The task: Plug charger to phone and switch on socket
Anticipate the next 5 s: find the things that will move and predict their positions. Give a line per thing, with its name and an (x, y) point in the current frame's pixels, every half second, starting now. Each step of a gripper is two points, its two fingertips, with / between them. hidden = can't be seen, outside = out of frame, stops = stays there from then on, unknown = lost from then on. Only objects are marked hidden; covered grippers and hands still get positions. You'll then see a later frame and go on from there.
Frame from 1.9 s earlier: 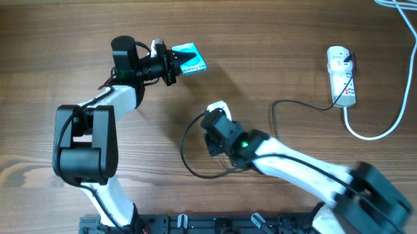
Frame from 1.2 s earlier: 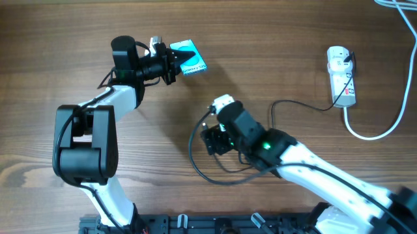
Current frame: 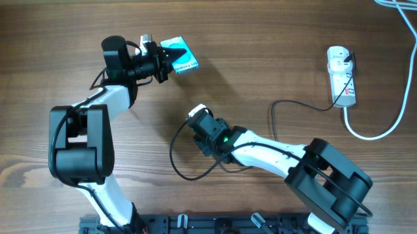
robot's right gripper: (201, 137)/(213, 128) (203, 133)/(208, 129) (207, 132)/(207, 132) (209, 136)/(210, 136) (205, 140)/(214, 133) (199, 146)/(221, 128) (202, 141)/(211, 133) (204, 140)/(212, 134) (206, 142)/(212, 137) (209, 141)/(210, 141) (208, 144)/(208, 144)

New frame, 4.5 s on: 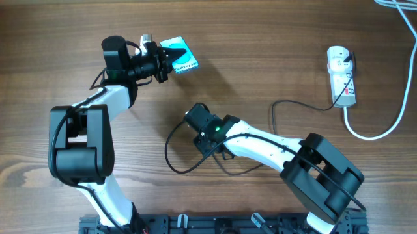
blue-screen smartphone: (179, 55) (179, 55) (179, 55) (184, 59) (189, 64) (195, 69) (199, 71) (201, 72) (205, 73) stops
black charger cable: (272, 135) (272, 135) (273, 135) (271, 133) (269, 130) (267, 127) stops
robot's left gripper: (185, 52)/(185, 52) (185, 52)/(185, 52) (185, 52)/(185, 52) (193, 57)/(193, 57) (201, 69)/(202, 69) (201, 68)/(201, 68) (207, 70)/(207, 70) (207, 70)/(207, 70) (212, 73)/(212, 72) stops
robot's right gripper: (209, 141)/(210, 141) (208, 144)/(208, 144) (210, 145)/(211, 145) (214, 132)/(214, 132) (214, 124)/(214, 124) (209, 119)/(209, 119) (211, 116)/(211, 116) (211, 113)/(211, 113) stops

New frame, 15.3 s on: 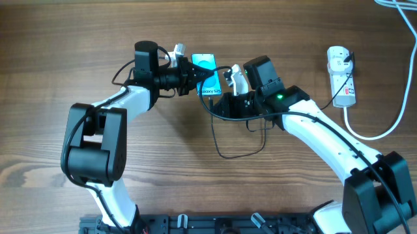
robot's right gripper: (212, 111)/(213, 111) (212, 111)/(212, 111) (212, 110)/(212, 110) (212, 112)/(213, 112) (213, 112)/(213, 112) (213, 112)/(213, 112) (213, 113)/(214, 113) (213, 113)/(214, 113) (213, 113)/(214, 113) (215, 112)/(215, 112) (207, 122)/(221, 121)

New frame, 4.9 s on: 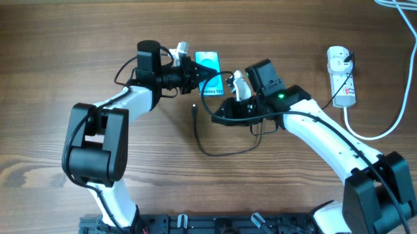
blue-screen smartphone: (209, 73) (195, 69) (181, 64) (169, 60) (165, 60) (161, 60) (162, 60) (170, 63) (187, 66) (192, 66) (197, 67)
black charger cable: (262, 121) (262, 121) (262, 121) (262, 121) (262, 121) (262, 121) (262, 119) (262, 111) (264, 120) stops
robot's left gripper: (214, 72)/(214, 72) (183, 60)/(183, 60) (176, 59)/(176, 59) (174, 59)/(174, 58) (170, 58)/(170, 58) (167, 58)/(167, 58) (167, 58)/(168, 58) (181, 62)/(181, 62) (193, 64)/(193, 64) (204, 67)/(204, 66) (203, 66)/(204, 66)
robot's right gripper: (212, 119)/(221, 120) (192, 130)/(218, 120) (181, 129)/(204, 115) (175, 126)/(195, 117) (184, 129)/(201, 124) (191, 129)/(198, 128) (193, 130)/(194, 130) (192, 113)/(193, 112) (207, 127)/(207, 127) (210, 132)/(210, 132) (209, 130)/(210, 130)

